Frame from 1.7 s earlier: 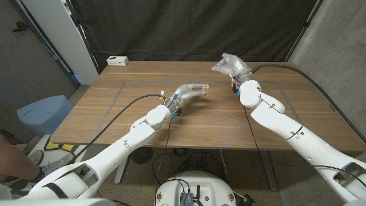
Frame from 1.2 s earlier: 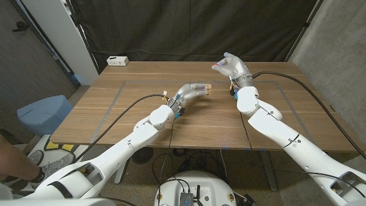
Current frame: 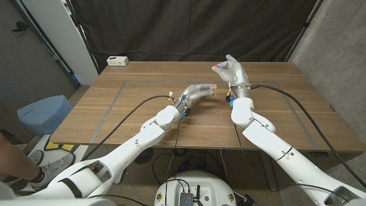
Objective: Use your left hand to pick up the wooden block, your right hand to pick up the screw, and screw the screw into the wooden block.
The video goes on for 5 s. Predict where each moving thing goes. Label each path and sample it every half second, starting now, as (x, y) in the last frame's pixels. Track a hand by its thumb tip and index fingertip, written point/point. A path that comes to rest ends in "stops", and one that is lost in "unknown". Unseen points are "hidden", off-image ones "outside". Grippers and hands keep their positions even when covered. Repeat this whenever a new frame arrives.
red-headed screw: (216, 66) (216, 68) (215, 71) (215, 72) (216, 74) (216, 75) (217, 77) (217, 78) stops
right robot hand: (213, 68)/(218, 66) (212, 70)/(217, 68) (212, 73)/(217, 70) (212, 74)/(218, 72) (212, 76)/(218, 73) (213, 77)/(218, 74) (214, 79)/(219, 76) (215, 80)/(220, 77) stops

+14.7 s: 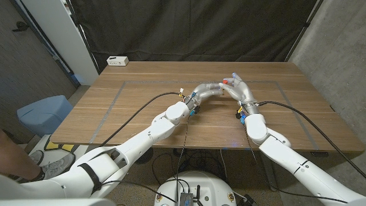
right robot hand: (220, 84)/(225, 80) (219, 82)/(225, 78) (220, 81)/(226, 76) (221, 80)/(226, 74) (221, 78)/(226, 72) (220, 77)/(226, 71) (221, 78)/(225, 71) (222, 79)/(226, 72) (223, 80)/(226, 72) (223, 80)/(227, 73) (224, 81)/(228, 75)

